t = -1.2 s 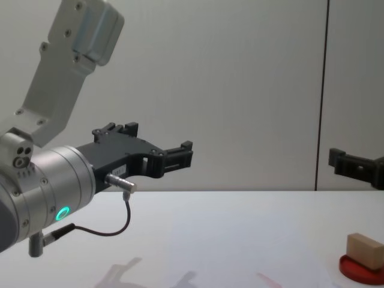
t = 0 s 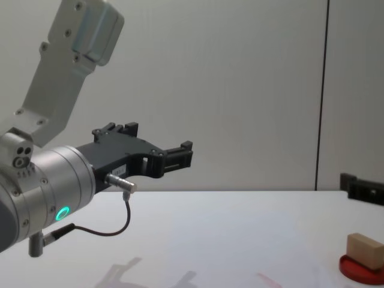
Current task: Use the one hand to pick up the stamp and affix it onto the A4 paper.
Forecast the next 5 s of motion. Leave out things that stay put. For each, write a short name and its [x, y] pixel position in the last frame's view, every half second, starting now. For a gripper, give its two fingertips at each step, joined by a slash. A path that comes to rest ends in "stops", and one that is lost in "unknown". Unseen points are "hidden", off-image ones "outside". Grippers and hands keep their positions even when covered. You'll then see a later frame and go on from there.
wooden block stamp: [365, 251] [365, 251] [365, 251] [365, 251] [360, 245] [350, 235] [326, 244] [302, 253] [292, 261] [292, 265] [300, 245]
right gripper: [344, 181]/[383, 171] [354, 221]/[383, 207] [350, 241]/[383, 227] [351, 249]/[380, 239] [350, 244]/[372, 238] [348, 234]/[363, 228] [324, 243]/[339, 237] [300, 252]/[315, 246] [290, 260]/[305, 253] [290, 264]/[305, 257] [298, 244]/[313, 238]

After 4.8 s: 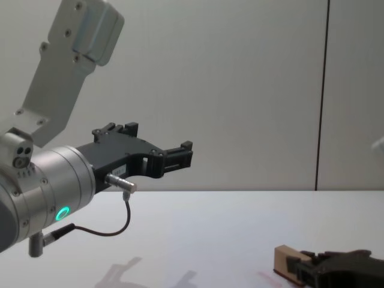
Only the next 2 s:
wooden block stamp: [293, 265] [311, 215] [342, 211] [360, 231] [366, 248]
right gripper: [290, 264]/[305, 257] [309, 214]/[324, 209] [341, 209]/[356, 204] [358, 230]/[374, 224] [359, 255]/[381, 244]

